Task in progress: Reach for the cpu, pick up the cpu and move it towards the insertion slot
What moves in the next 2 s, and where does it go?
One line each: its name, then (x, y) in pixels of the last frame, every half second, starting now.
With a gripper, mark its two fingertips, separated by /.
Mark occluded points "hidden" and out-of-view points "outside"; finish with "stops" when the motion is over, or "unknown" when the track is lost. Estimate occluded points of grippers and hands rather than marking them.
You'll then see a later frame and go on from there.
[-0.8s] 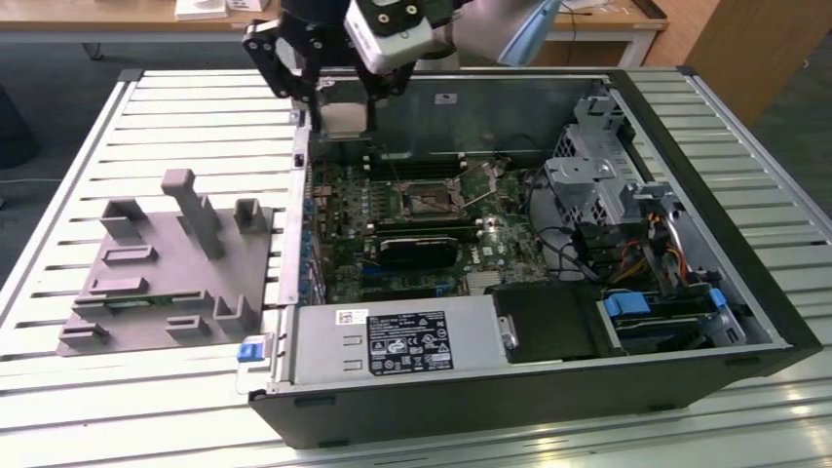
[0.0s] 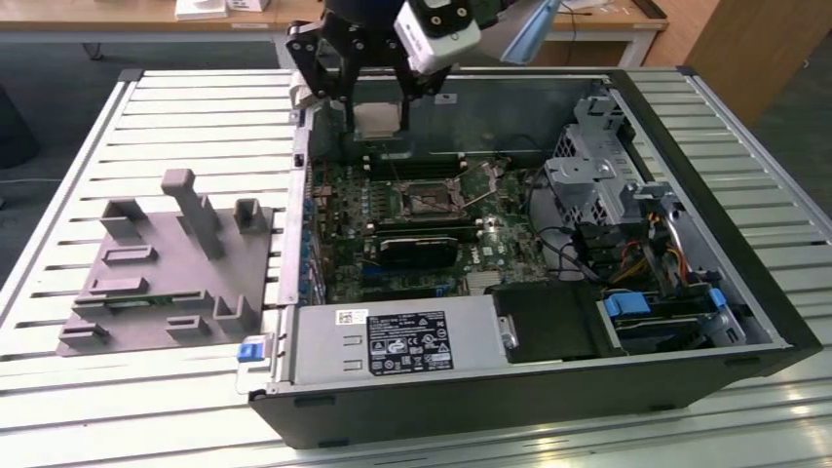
silver cpu chip: (376, 120) (391, 116) (404, 111) (417, 106) (428, 101)
gripper: (400, 125)/(354, 126) (414, 121)/(369, 122) (426, 117)/(383, 117) (437, 112)/(395, 113) (449, 108)/(407, 108)

